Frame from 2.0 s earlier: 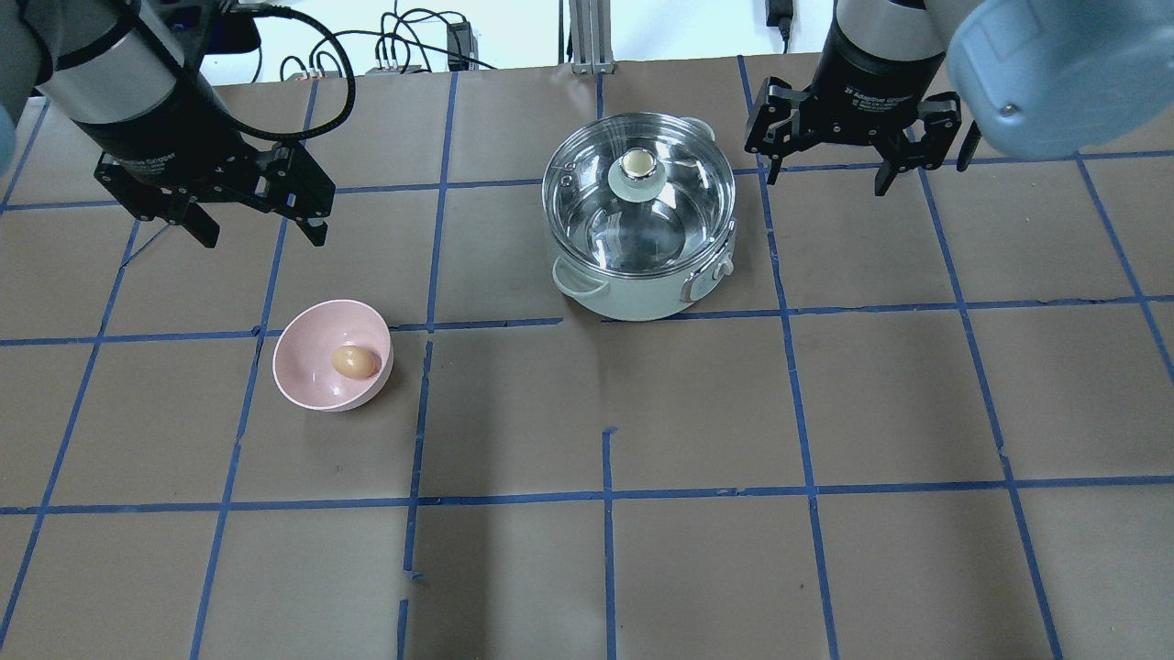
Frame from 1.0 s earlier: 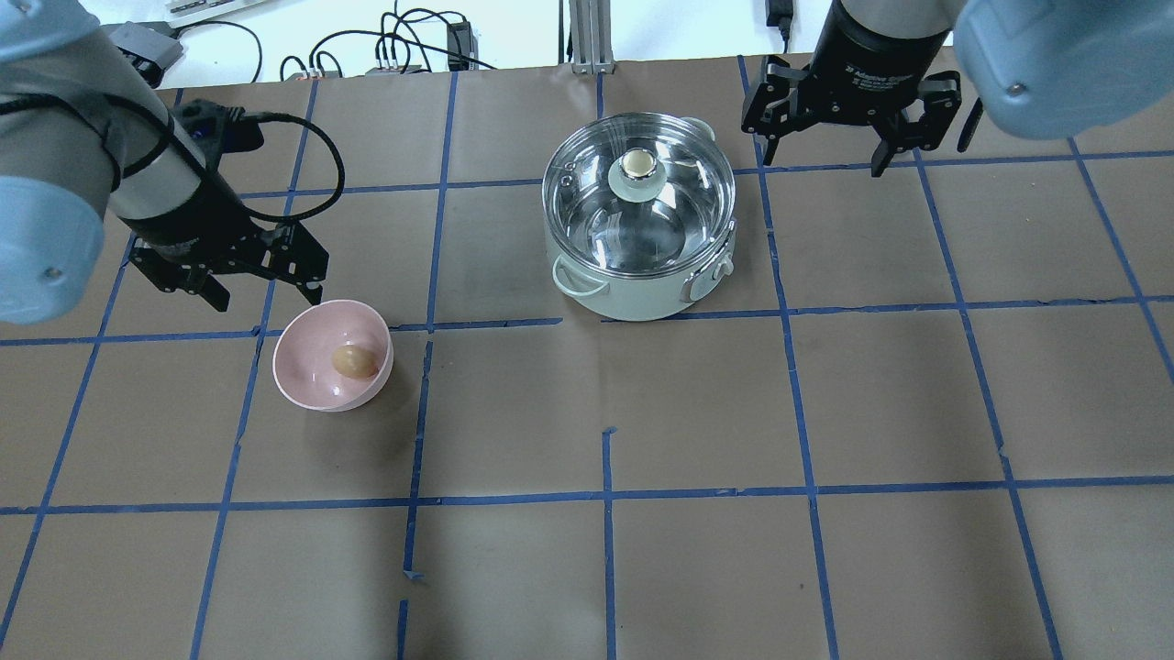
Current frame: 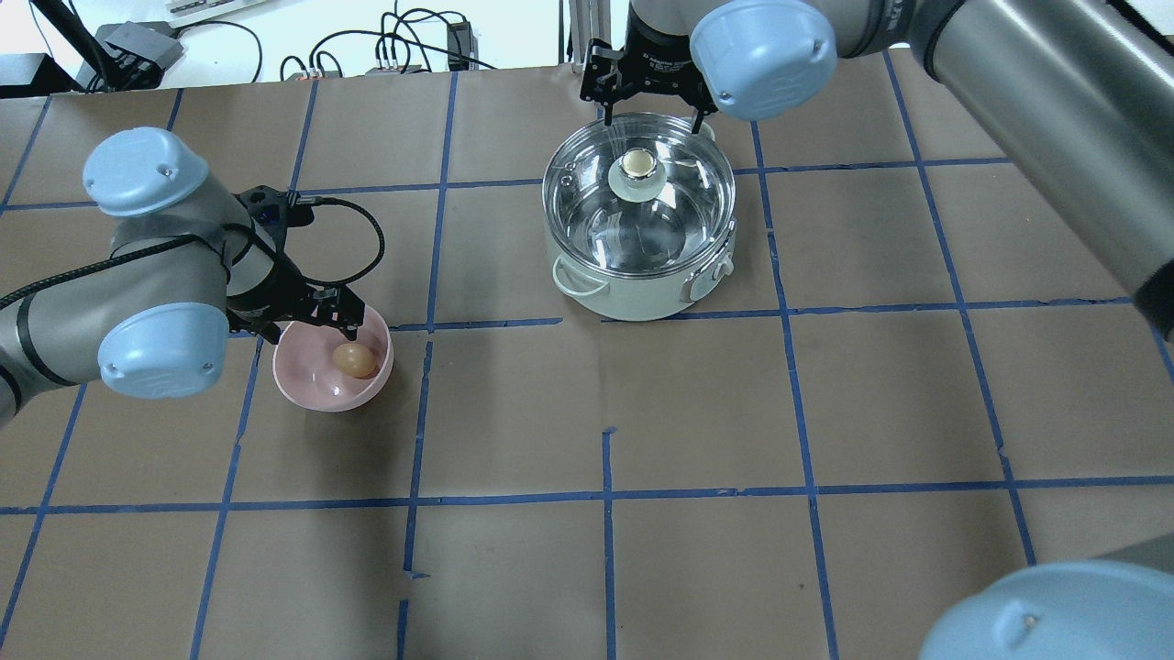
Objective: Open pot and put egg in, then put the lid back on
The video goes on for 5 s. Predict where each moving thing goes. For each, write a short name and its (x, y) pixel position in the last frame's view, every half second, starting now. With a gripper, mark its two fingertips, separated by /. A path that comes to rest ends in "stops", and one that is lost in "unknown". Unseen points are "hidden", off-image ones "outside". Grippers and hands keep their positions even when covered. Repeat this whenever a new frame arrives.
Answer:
glass pot lid: (638, 193) (638, 193) (638, 193) (638, 193) (638, 193) (637, 194) (634, 195) (637, 188) (697, 169) (804, 153) (848, 178)
robot's left gripper: (283, 337)/(353, 333) (298, 356)/(366, 341) (303, 360)/(368, 335) (310, 367)/(371, 336) (311, 364)/(368, 326) (315, 369)/(370, 329) (321, 372)/(373, 335) (335, 368)/(366, 346) (338, 367)/(365, 348) (336, 362)/(362, 343) (333, 356)/(360, 337)
robot's right gripper: (613, 121)/(691, 129) (613, 146)/(684, 152) (612, 148)/(678, 153) (617, 153)/(673, 158) (622, 159)/(667, 163) (617, 166)/(661, 170) (614, 171)/(653, 174) (617, 158)/(657, 161) (664, 130)/(707, 133) (804, 109)/(856, 111) (822, 138)/(875, 141)

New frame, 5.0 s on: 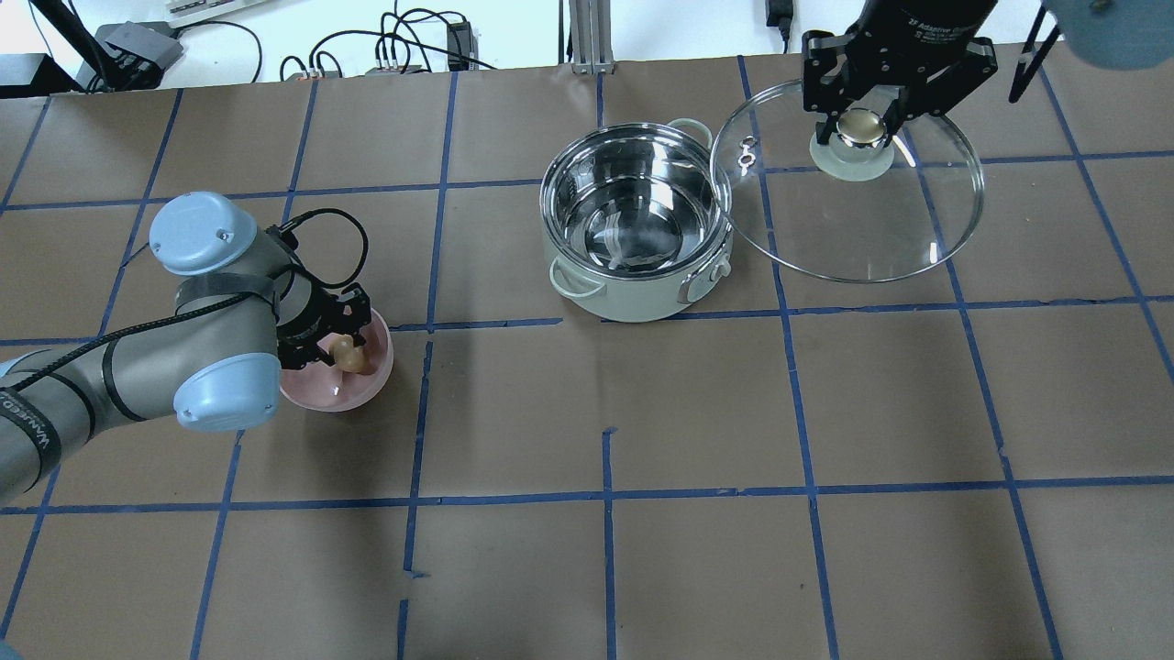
glass pot lid: (848, 178) (851, 184) (856, 185) (890, 183) (898, 182) (906, 185) (906, 189) (883, 187) (798, 173) (693, 170) (663, 178)
brown egg: (350, 354) (349, 327) (383, 277) (465, 230) (557, 197) (580, 201) (582, 229) (585, 244) stops
robot's left gripper: (333, 357)/(360, 338) (331, 332)/(359, 313) (364, 282)/(395, 264) (447, 227)/(481, 212) (543, 190)/(578, 179) (563, 196)/(596, 188) (563, 199)/(599, 192) (479, 173)/(555, 162) (326, 189)/(420, 180) (244, 226)/(345, 224) (213, 226)/(313, 221)
robot's right gripper: (822, 137)/(875, 139) (824, 144)/(877, 147) (831, 144)/(884, 147) (868, 143)/(920, 145) (876, 144)/(927, 144) (883, 146)/(934, 146) (883, 150)/(934, 150) (880, 154)/(930, 154) (776, 138)/(821, 139) (656, 139)/(698, 141) (603, 156)/(642, 159)

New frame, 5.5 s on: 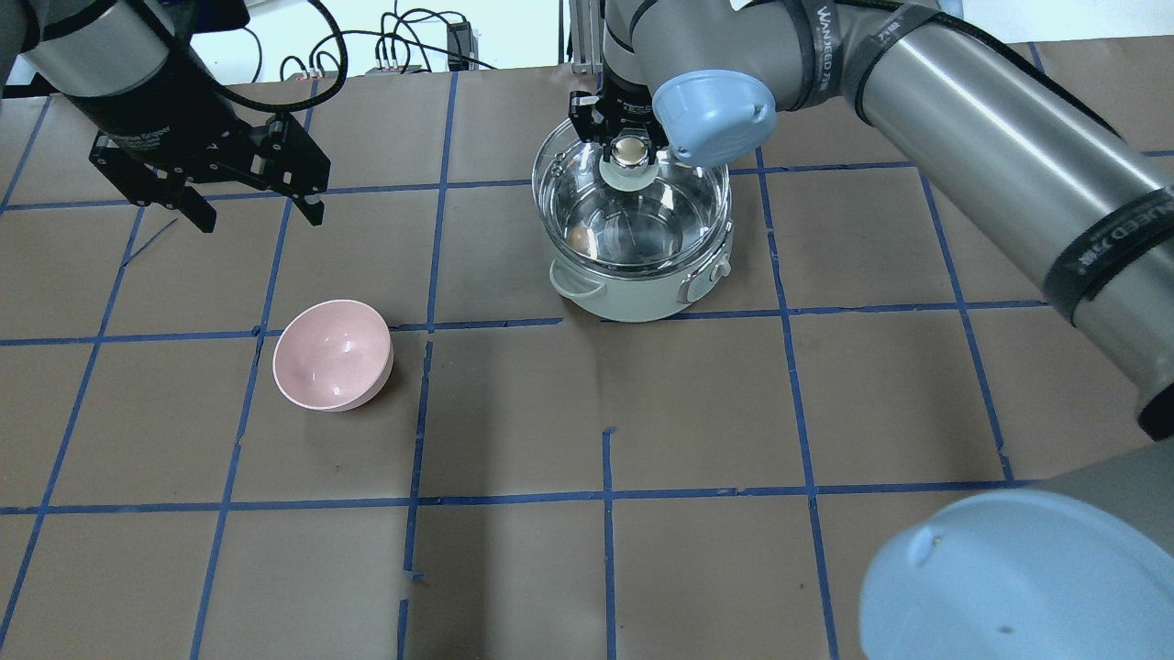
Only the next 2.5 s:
robot's right gripper: (610, 156)/(649, 158) (610, 150)/(651, 153) (605, 146)/(657, 149) (628, 118)/(688, 122) (753, 103)/(832, 110) (792, 131)/(891, 136)

